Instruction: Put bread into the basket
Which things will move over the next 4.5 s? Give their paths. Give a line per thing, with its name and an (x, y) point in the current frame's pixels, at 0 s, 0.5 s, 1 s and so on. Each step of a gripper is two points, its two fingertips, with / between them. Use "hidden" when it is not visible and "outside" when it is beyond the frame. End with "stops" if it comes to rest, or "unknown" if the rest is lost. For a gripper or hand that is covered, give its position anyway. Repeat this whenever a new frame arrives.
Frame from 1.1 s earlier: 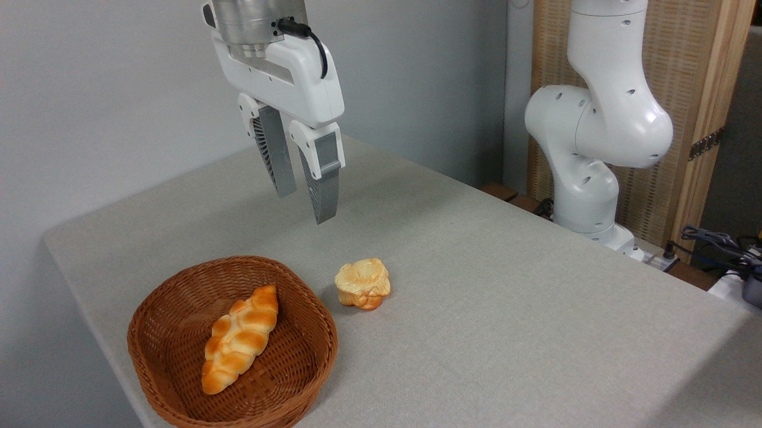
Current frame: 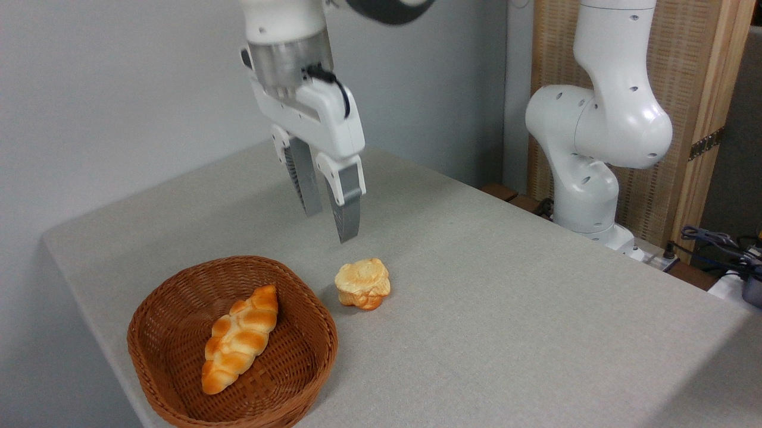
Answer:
small round bread roll: (363, 283) (365, 283) (366, 283) (368, 283) (300, 278) (232, 273) (198, 286) (174, 347) (174, 336) (174, 336)
robot gripper: (314, 214)/(349, 239) (329, 235)/(358, 256) (345, 256)/(367, 273) (360, 277)/(376, 290) (290, 268)/(311, 285) (221, 259)/(245, 280) (189, 253)/(220, 281) (200, 243)/(241, 280) (263, 224)/(303, 251) (283, 219)/(324, 245)

